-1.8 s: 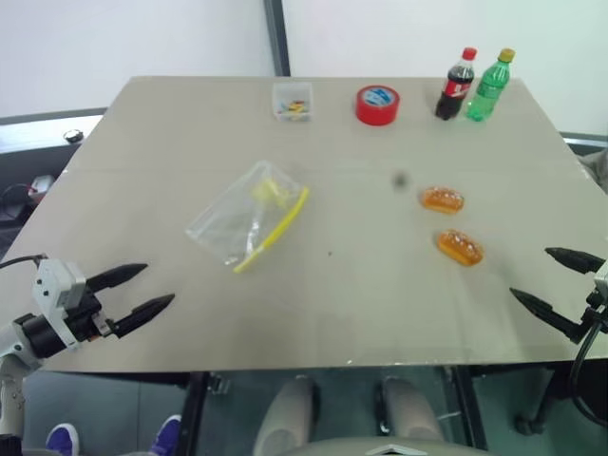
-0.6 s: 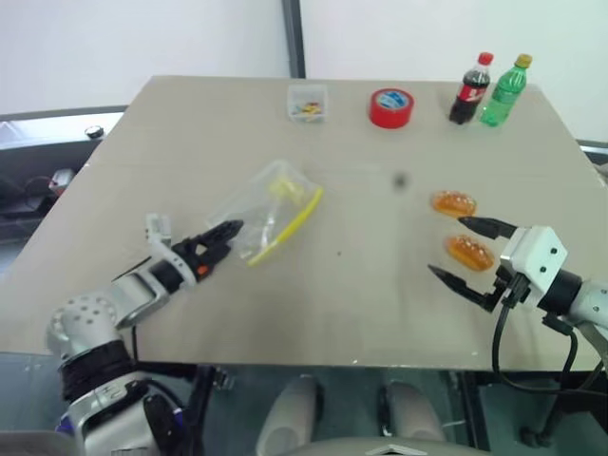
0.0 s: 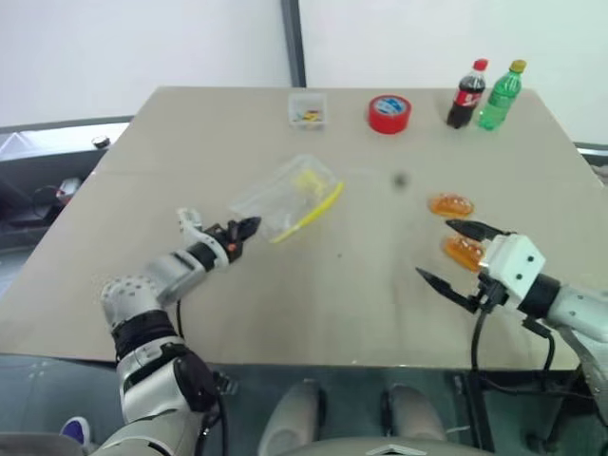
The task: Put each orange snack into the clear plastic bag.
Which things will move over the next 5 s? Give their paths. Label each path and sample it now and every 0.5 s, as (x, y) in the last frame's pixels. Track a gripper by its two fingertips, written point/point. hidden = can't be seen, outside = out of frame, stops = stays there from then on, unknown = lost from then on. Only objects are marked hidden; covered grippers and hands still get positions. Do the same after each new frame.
clear plastic bag with yellow zipper: (290, 198) (294, 189) (296, 193) (301, 197) (306, 199) (315, 196) (319, 195) (314, 197) (308, 199) (318, 189) (328, 178)
orange bread roll: (466, 254) (464, 250) (460, 248) (462, 248) (466, 249) (471, 252) (468, 251) (462, 248) (463, 249) (460, 246) (457, 243)
left gripper: (261, 218)/(257, 228) (274, 208)/(271, 215) (268, 211)/(265, 218) (264, 221)/(260, 237) (274, 216)/(268, 237) (297, 205)/(291, 222) (311, 206)/(308, 215) (309, 202)/(307, 208) (300, 195)/(298, 199) (304, 185)/(310, 199) (307, 175)/(322, 198)
right gripper: (445, 220)/(415, 267) (341, 199)/(330, 239) (332, 175)/(322, 215) (352, 192)/(336, 236) (378, 209)/(358, 256) (392, 216)/(370, 265) (388, 210)/(367, 256) (369, 195)/(350, 235) (342, 184)/(333, 216) (354, 170)/(346, 195) (366, 155)/(359, 174)

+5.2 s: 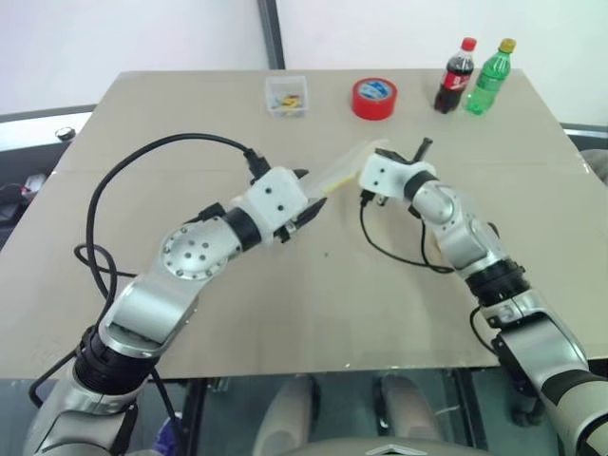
clear plastic bag with yellow zipper: (333, 174) (330, 175) (328, 178) (330, 182) (334, 185) (336, 187) (341, 189) (342, 190) (332, 203) (330, 196) (329, 185)
left gripper: (309, 171)/(327, 198) (308, 182)/(321, 201) (303, 190)/(310, 199) (302, 195)/(305, 200) (301, 194)/(305, 199) (305, 193)/(309, 199) (306, 198)/(309, 204) (306, 201)/(309, 206) (313, 216)/(314, 221) (302, 209)/(304, 215) (294, 199)/(297, 204)
right gripper: (371, 149)/(364, 165) (374, 163)/(363, 182) (379, 184)/(364, 205) (378, 197)/(365, 211) (367, 194)/(359, 201) (359, 194)/(355, 198) (357, 195)/(353, 199) (362, 190)/(359, 194) (350, 195)/(348, 201) (375, 200)/(361, 222) (405, 187)/(379, 221)

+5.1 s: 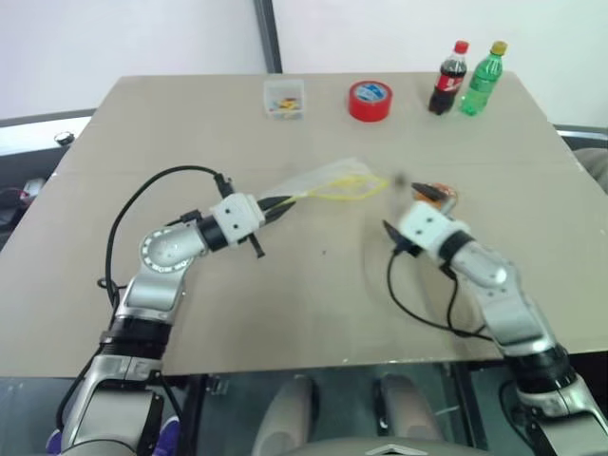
clear plastic bag with yellow zipper: (329, 183) (330, 183) (334, 186) (330, 188) (332, 187) (329, 195) (317, 209) (312, 205) (311, 198) stops
orange bread roll: hidden (444, 236) (399, 206) (376, 197) (375, 198) (363, 202) (339, 210) (329, 211) (326, 207) stops
orange bread roll: (435, 196) (433, 195) (432, 195) (434, 195) (434, 195) (434, 195) (433, 195) (433, 195) (436, 192) (436, 190) (406, 197)
left gripper: (293, 197)/(295, 201) (293, 195)/(297, 199) (298, 199)/(302, 203) (300, 199)/(304, 204) (300, 199)/(304, 204) (309, 215)/(313, 220) (317, 236)/(319, 242) (303, 224)/(306, 229) (295, 210)/(299, 215) (294, 209)/(298, 214) (293, 214)/(297, 219)
right gripper: (411, 184)/(383, 220) (450, 227)/(423, 237) (409, 196)/(389, 209) (384, 188)/(366, 203) (382, 189)/(365, 204) (370, 196)/(354, 210) (347, 203)/(332, 217) (366, 188)/(342, 212) (422, 179)/(399, 204) (445, 183)/(430, 199) (416, 191)/(403, 204)

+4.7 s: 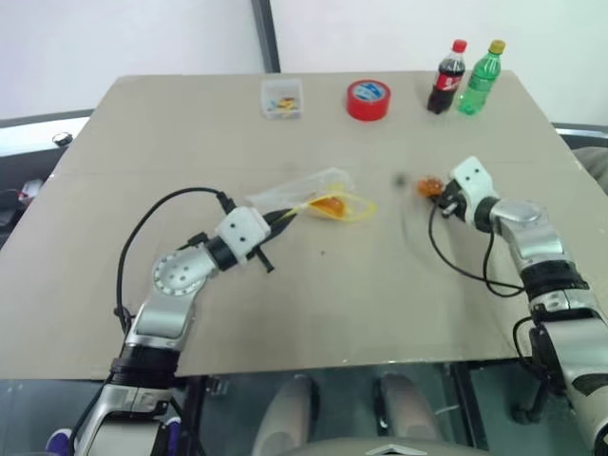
clear plastic bag with yellow zipper: (312, 198) (308, 202) (305, 206) (303, 210) (308, 204) (309, 202) (335, 168) (354, 196) (351, 207) stops
orange bread roll: (326, 206) (325, 204) (324, 203) (324, 204) (327, 200) (329, 199) (357, 168) (375, 191) (373, 203) stops
orange bread roll: (435, 190) (387, 202) (339, 213) (303, 219) (320, 211) (324, 209) (350, 177) (364, 202) (364, 213) stops
left gripper: (293, 209)/(296, 214) (294, 218)/(297, 223) (295, 227)/(298, 232) (296, 232)/(299, 237) (285, 210)/(291, 215) (285, 205)/(290, 210) (294, 145)/(298, 151) (314, 196)/(316, 201) (325, 214)/(327, 220) stops
right gripper: (445, 184)/(430, 197) (396, 195)/(385, 210) (348, 206)/(340, 222) (313, 210)/(306, 234) (366, 205)/(353, 234) (366, 205)/(361, 215) (396, 135)/(393, 143) (411, 200)/(409, 208) (384, 204)/(375, 227) (340, 208)/(337, 218) (331, 206)/(329, 219)

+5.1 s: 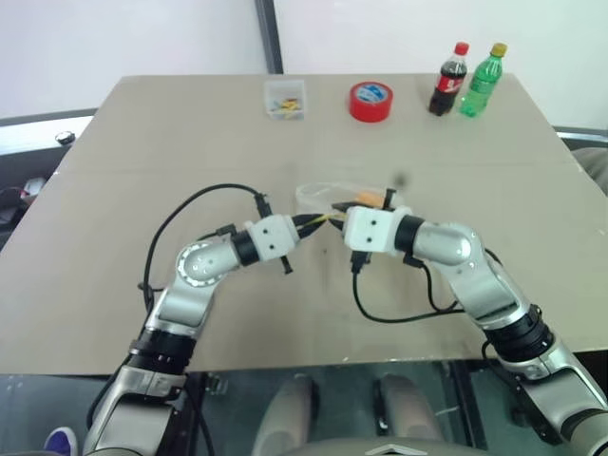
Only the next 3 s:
clear plastic bag with yellow zipper: (351, 203) (351, 203) (350, 202) (344, 202) (346, 206) (356, 209) (367, 213)
orange bread roll: (372, 203) (372, 203) (371, 204) (364, 204) (367, 200) (376, 197) (386, 194)
orange bread roll: (365, 214) (365, 214) (363, 214) (357, 214) (358, 212) (366, 209) (374, 206)
left gripper: (324, 214)/(326, 219) (324, 215)/(326, 220) (323, 213)/(326, 219) (317, 200)/(319, 207) (316, 197)/(319, 206) (318, 204)/(326, 220) (321, 211)/(333, 235)
right gripper: (332, 205)/(329, 219) (333, 203)/(330, 218) (332, 209)/(331, 215) (365, 210)/(364, 216) (399, 210)/(394, 221) (414, 213)/(401, 234) (429, 217)/(408, 247)

